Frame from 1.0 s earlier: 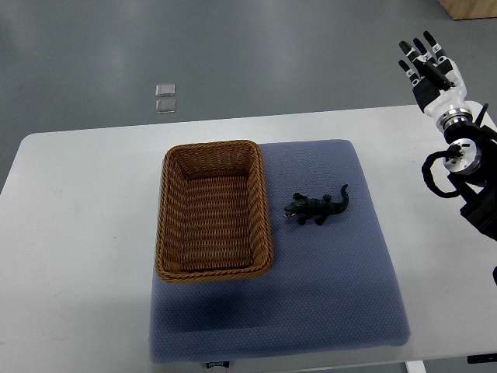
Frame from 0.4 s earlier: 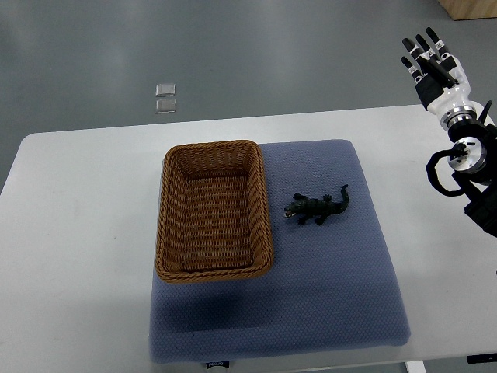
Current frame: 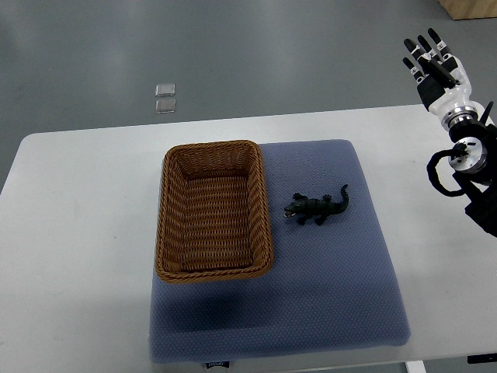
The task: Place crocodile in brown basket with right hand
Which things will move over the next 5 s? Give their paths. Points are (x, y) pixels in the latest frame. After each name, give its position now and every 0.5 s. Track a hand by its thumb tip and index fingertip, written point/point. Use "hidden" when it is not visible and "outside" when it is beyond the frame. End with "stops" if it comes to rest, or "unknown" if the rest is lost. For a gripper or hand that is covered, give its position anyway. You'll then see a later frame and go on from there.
right robot hand: (422, 59)/(430, 30) (426, 45)/(436, 14) (373, 34)/(398, 0) (357, 93)/(332, 44) (363, 153)/(314, 118) (352, 181)/(311, 146) (345, 206)/(309, 170) (336, 216)/(300, 180) (332, 223)/(300, 191) (331, 223)/(302, 196) (329, 217)/(303, 197)

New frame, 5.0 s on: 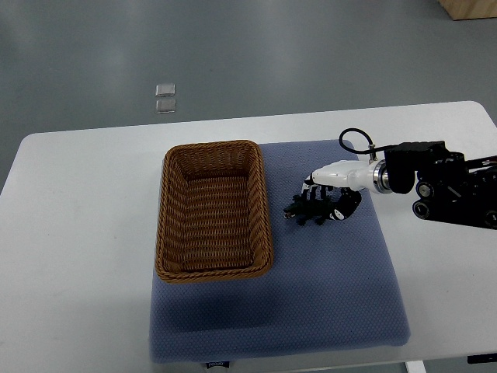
dark toy crocodile: (316, 207) (312, 210) (318, 204) (328, 164) (252, 147) (230, 163) (222, 186) (213, 210) (212, 215) stops
right robot hand: (329, 217)/(303, 197) (326, 219)/(300, 200) (333, 213)/(306, 193) (345, 173)/(318, 153) (273, 155)/(242, 133) (251, 169)/(216, 146) (243, 191)/(204, 168) (234, 214)/(192, 189) (239, 177)/(215, 139) (248, 124)/(248, 71) (300, 107)/(316, 77)

